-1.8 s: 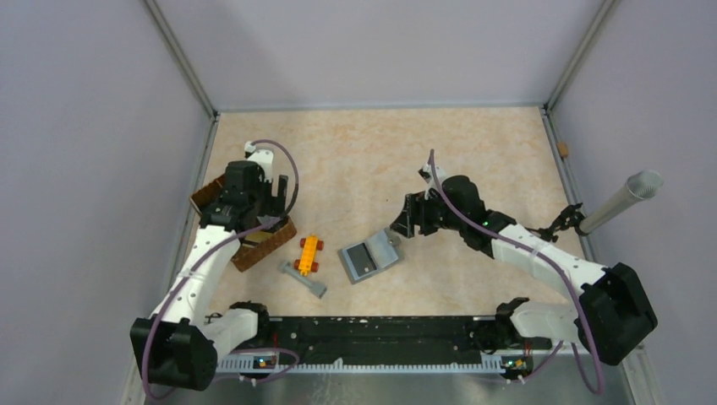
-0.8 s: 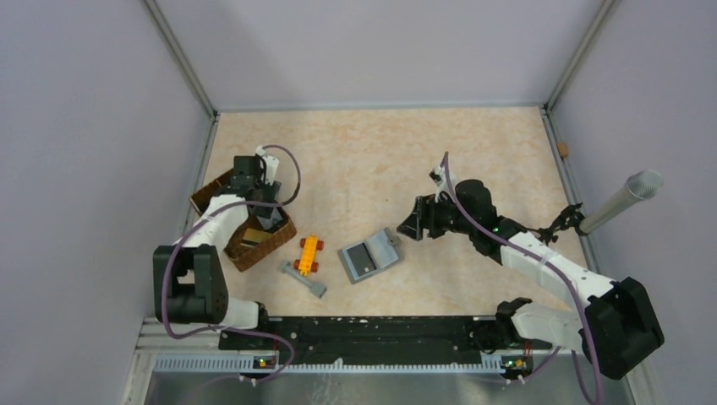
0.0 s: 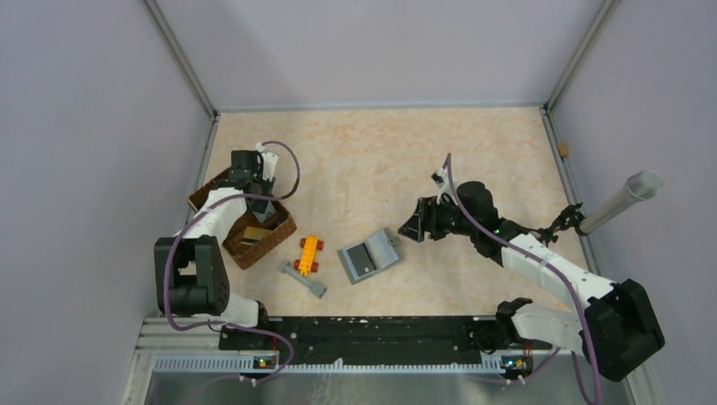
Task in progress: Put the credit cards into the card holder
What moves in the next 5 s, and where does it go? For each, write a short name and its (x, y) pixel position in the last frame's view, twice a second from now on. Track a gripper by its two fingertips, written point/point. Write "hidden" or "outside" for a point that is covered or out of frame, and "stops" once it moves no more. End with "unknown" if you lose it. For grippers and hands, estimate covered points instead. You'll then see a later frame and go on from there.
silver credit card: (263, 211) (260, 209) (259, 206) (259, 205) (261, 202) (263, 199) (307, 199) (365, 237) (375, 243) (373, 234) (367, 240)
robot's left gripper: (250, 203)/(261, 206) (248, 203)/(258, 206) (247, 201)/(255, 203) (250, 200)/(253, 201) (255, 194)/(255, 194) (259, 195)/(259, 195) (292, 189)/(292, 189) (362, 232)/(362, 232) (372, 233)/(373, 235) (374, 238)/(376, 241) (368, 235)/(368, 235)
robot's right gripper: (399, 229)/(414, 225) (399, 230)/(414, 226) (399, 230)/(413, 227) (399, 230)/(413, 227) (399, 231)/(413, 228) (400, 232)/(414, 229) (395, 228)/(406, 221) (386, 239)/(390, 230) (374, 241)/(374, 241) (373, 233)/(373, 233) (379, 234)/(391, 227)

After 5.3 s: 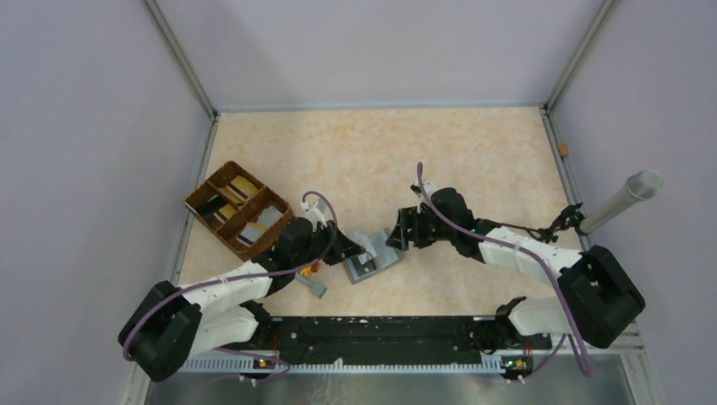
silver credit card: (362, 245) (362, 248) (361, 253) (362, 257) (364, 257) (366, 257) (366, 257) (369, 257) (372, 258) stops
robot's left gripper: (365, 250)/(365, 250) (363, 251)/(363, 251) (362, 261)/(362, 261) (365, 261)/(365, 261) (371, 263)/(371, 263) (373, 262)/(373, 262) (373, 263)/(373, 263) (377, 262)/(377, 262) (379, 262)/(380, 261) (373, 262)/(383, 253) (364, 263)/(380, 253)
robot's right gripper: (387, 242)/(404, 237) (388, 252)/(401, 249) (394, 252)/(395, 252) stops

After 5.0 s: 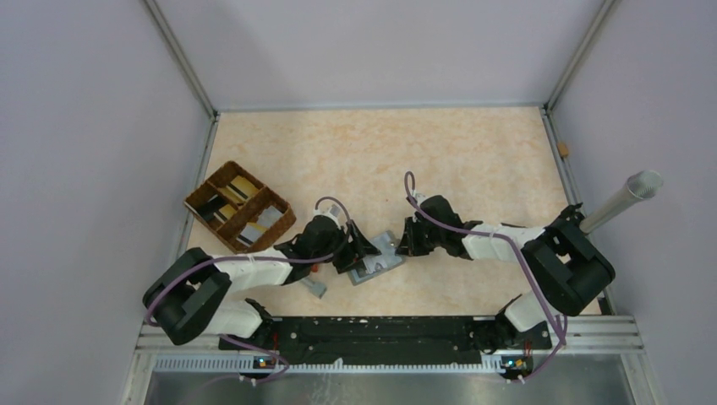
silver credit card: (375, 261) (378, 260) (383, 258) (388, 257) (390, 256) (391, 255) (390, 251) (387, 243) hidden hidden hidden
grey folding card holder: (373, 258) (374, 258) (375, 258) (377, 256) (379, 254) (379, 252) (378, 249) (375, 244) (362, 246) (346, 249) (337, 248)
robot's left gripper: (364, 263)/(380, 253) (371, 260)/(387, 250) (377, 255)/(393, 247) (379, 255)/(395, 246) (384, 253)/(399, 245) (387, 251)/(402, 242) (381, 246)/(404, 238) (345, 244)/(369, 235) (339, 250)/(360, 240) (328, 247)/(348, 236) (308, 246)/(330, 232)
robot's right gripper: (397, 252)/(397, 252) (397, 252)/(397, 252) (397, 253)/(402, 252) (396, 250)/(406, 250) (398, 253)/(406, 253) (401, 253)/(405, 253) (405, 250)/(405, 250) (402, 234)/(402, 234) (375, 240)/(377, 239) (350, 250)/(360, 246) (333, 259)/(346, 251)

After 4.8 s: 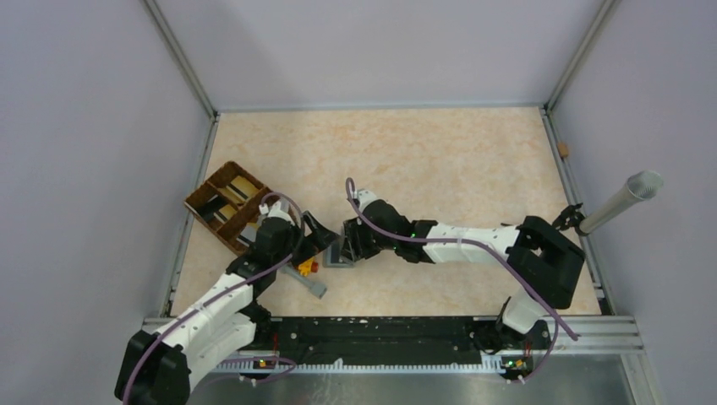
grey folding card holder: (341, 248) (335, 247) (334, 246) (337, 246) (338, 248) (336, 247) (336, 248) (335, 249) (335, 248) (345, 238) (371, 219)
robot's left gripper: (316, 248)/(337, 235) (311, 238)/(333, 226) (320, 236)/(343, 227) (318, 235)/(338, 229) (312, 240)/(336, 234) (310, 229)/(336, 222) (322, 244)/(332, 242) (324, 244)/(330, 242) (323, 244)/(329, 242) (312, 218)/(336, 214) (352, 213)/(378, 227)
robot's right gripper: (341, 253)/(351, 248) (325, 262)/(341, 251) (342, 248)/(359, 239) (354, 249)/(366, 247) (345, 246)/(356, 247) (345, 240)/(357, 242) (345, 242)/(356, 245) (339, 244)/(349, 247) (340, 246)/(342, 247) (352, 231)/(352, 231) (378, 213)/(378, 213)

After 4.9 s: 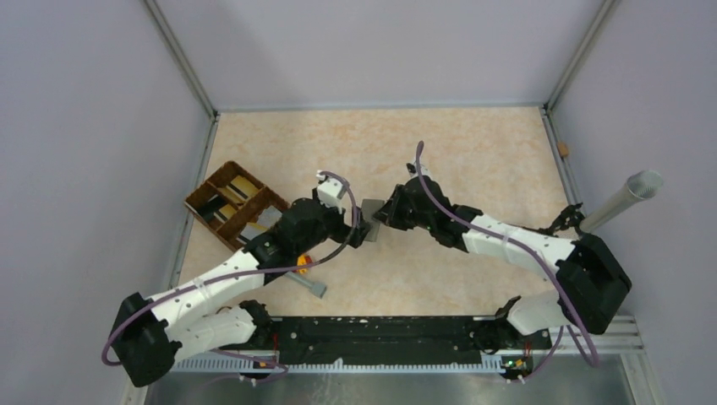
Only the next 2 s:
grey folding card holder: (371, 219) hidden (389, 213) (377, 203) (391, 215)
robot's left gripper: (347, 212)/(372, 225) (369, 217)/(395, 231) (385, 225)/(385, 225) (371, 211)/(371, 211) (386, 225)/(387, 225)
robot's right gripper: (376, 216)/(376, 216) (389, 213)/(389, 213) (388, 207)/(400, 213) (412, 204)/(432, 211) (393, 208)/(404, 205)

